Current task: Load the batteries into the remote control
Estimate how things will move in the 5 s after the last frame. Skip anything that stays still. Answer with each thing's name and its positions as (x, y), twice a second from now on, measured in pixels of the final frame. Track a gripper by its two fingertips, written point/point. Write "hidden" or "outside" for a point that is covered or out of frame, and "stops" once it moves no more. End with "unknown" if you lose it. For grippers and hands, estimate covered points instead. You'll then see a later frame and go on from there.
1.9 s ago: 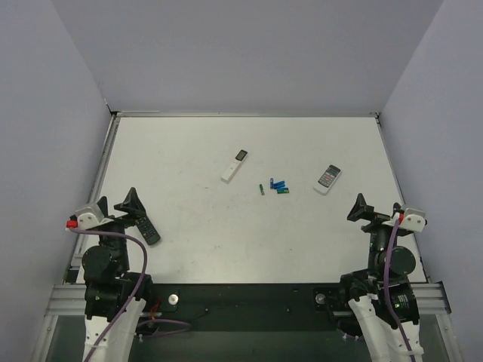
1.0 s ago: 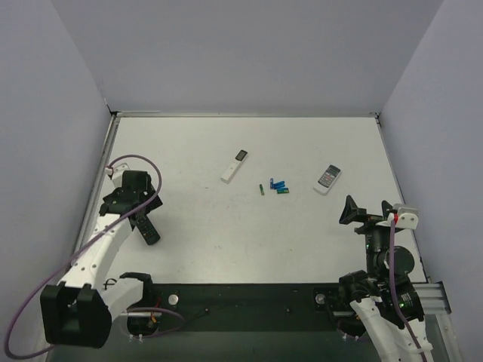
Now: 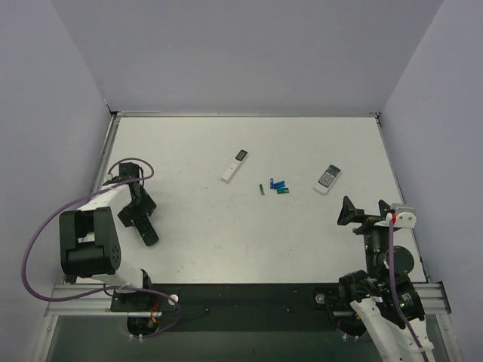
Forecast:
black remote control: (144, 228) (163, 223) (201, 195) (220, 182) (225, 179) (227, 184) (230, 195) (230, 198) (230, 200) (226, 204) (220, 207)
black battery cover: hidden hidden hidden hidden hidden hidden (241, 208) hidden hidden hidden (230, 225)
robot's left gripper: (133, 226)/(150, 215) (155, 220)/(167, 211) (202, 189)/(210, 183) (219, 180)/(222, 176) (226, 178)/(226, 175) (220, 181)/(224, 178) (221, 187)/(232, 182) (227, 193)/(237, 189) (231, 191)/(234, 190) (223, 196)/(225, 195) (221, 199)/(224, 199)
robot's right gripper: (345, 196)/(377, 198) (340, 195)/(368, 197) (271, 199)/(286, 196) (233, 211)/(242, 203) (222, 214)/(227, 206) (229, 218)/(233, 213) (238, 223)/(245, 215) (239, 223)/(247, 214) (237, 225)/(249, 211) (246, 235)/(257, 207) (229, 219)/(246, 200)

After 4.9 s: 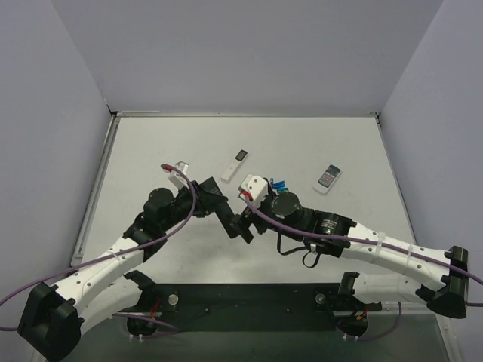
black remote control: (221, 207) (214, 208) (212, 207) (211, 206) (211, 206) (210, 206) (209, 206) (209, 207) (211, 206) (216, 207) (220, 211)
black battery cover: (230, 225) (225, 223) (224, 221) (223, 219) (223, 219) (223, 219) (222, 219) (220, 221) (221, 221) (223, 225) (226, 230)
robot's left gripper: (224, 198)/(226, 197) (215, 199)/(218, 200) (212, 197)/(215, 197) (212, 196)/(214, 196) (209, 195)/(212, 195) (210, 196)/(213, 196) (210, 196)/(213, 196) (209, 198)/(213, 198) (211, 195)/(214, 195) (221, 194)/(224, 195) (224, 202)/(227, 203)
robot's right gripper: (232, 223)/(247, 201) (226, 214)/(247, 206) (224, 209)/(242, 207) (221, 211)/(239, 210) (222, 212)/(237, 212) (221, 210)/(236, 211) (222, 211)/(236, 212) (222, 213)/(236, 215) (228, 227)/(245, 210) (232, 246)/(230, 214) (231, 249)/(225, 218)

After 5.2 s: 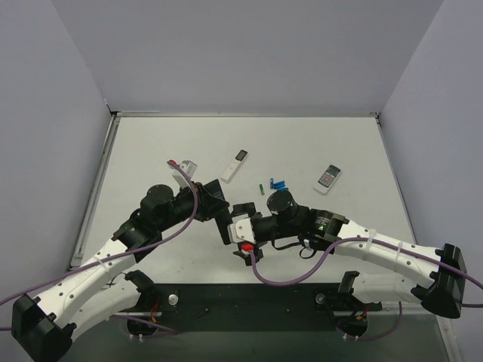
black remote control: (221, 212) (222, 213) (222, 214) (221, 217) (221, 222) (221, 224) (225, 220) (226, 216) (223, 214) (205, 217) (199, 226)
black battery cover: (226, 232) (227, 233) (226, 233) hidden hidden hidden (226, 234) (230, 231) (247, 226) (252, 227) (252, 227)
robot's left gripper: (225, 202)/(228, 203) (227, 203)/(230, 204) (227, 204)/(229, 204) (226, 207)/(229, 208) (227, 214)/(230, 215) (224, 216)/(227, 218) (226, 212)/(230, 213) (230, 206)/(234, 206) (226, 204)/(230, 205) (207, 207)/(211, 207) (198, 214)/(200, 213)
robot's right gripper: (232, 251)/(225, 221) (233, 252)/(226, 225) (232, 249)/(225, 227) (226, 239)/(224, 232) (224, 238)/(224, 238) (227, 245)/(227, 245) (229, 230)/(229, 230) (230, 226)/(232, 220) (238, 221)/(246, 217) (248, 225)/(258, 220) (255, 194)/(278, 188)

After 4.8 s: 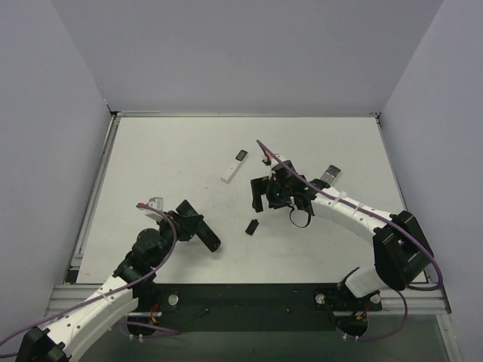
black remote control: (198, 226) (199, 226) (201, 227) (202, 228) (204, 226) (205, 220) (205, 217) (204, 214) stops
green battery: hidden hidden (262, 189) (261, 189) (263, 193) (251, 189) (233, 209) (220, 222) (216, 223) stops
robot's left gripper: (199, 215)/(201, 215) (199, 214)/(201, 214) (202, 216)/(204, 216) (203, 217)/(205, 217) (205, 217)/(207, 216) (206, 209)/(208, 209) (207, 205)/(209, 205) (205, 202)/(206, 202) stops
robot's right gripper: (253, 206)/(276, 200) (250, 181)/(269, 177) (255, 189)/(263, 187) (257, 187)/(260, 186) (259, 187)/(259, 187) (247, 180)/(248, 180) (225, 211)/(226, 211) (217, 219)/(217, 219) (215, 222)/(215, 222) stops

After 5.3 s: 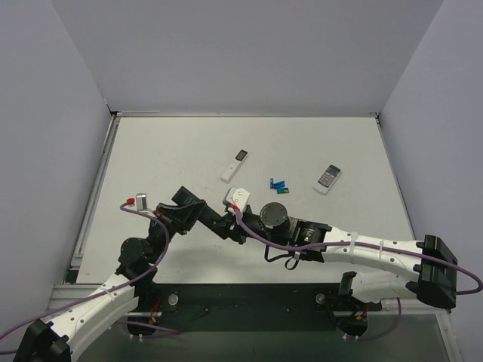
black remote control: (202, 213) (202, 213) (201, 212) (200, 212) (200, 212) (203, 213) (207, 215) (211, 216) stops
robot's left gripper: (203, 201)/(204, 201) (203, 201)/(204, 202) (202, 201)/(203, 201) (201, 200)/(202, 200) (202, 199)/(202, 200) (206, 203)/(206, 203) (210, 205)/(211, 206) (217, 206)/(217, 207) stops
robot's right gripper: (214, 225)/(214, 224) (214, 226)/(214, 226) (212, 227)/(213, 225) (210, 229)/(213, 222) (208, 234)/(213, 221) (205, 231)/(212, 211) (221, 237)/(220, 221) (224, 241)/(221, 232) (223, 239)/(221, 234) stops

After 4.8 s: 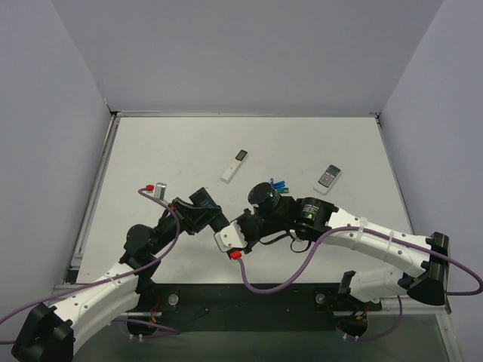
black remote control: (213, 216) (212, 215) (210, 212) (209, 217) (207, 224) (204, 228) (204, 230) stops
green battery: hidden hidden hidden (222, 236) (219, 242) (216, 245) (216, 246) stops
green battery: (283, 192) (283, 192) (283, 192) hidden hidden hidden hidden hidden hidden hidden (281, 228)
robot's left gripper: (219, 207)/(220, 208) (219, 205)/(220, 206) (217, 202)/(217, 203) (212, 204)/(214, 205) (208, 215)/(211, 214) (206, 218)/(208, 217) stops
robot's right gripper: (223, 237)/(222, 236) (222, 236)/(221, 235) (228, 244)/(227, 243) (230, 242)/(227, 234) (258, 199)/(272, 187) (274, 200)/(294, 198) (275, 194)/(291, 194) (278, 193)/(286, 193) (274, 203)/(282, 201) (272, 233)/(275, 222) (269, 228)/(278, 211)

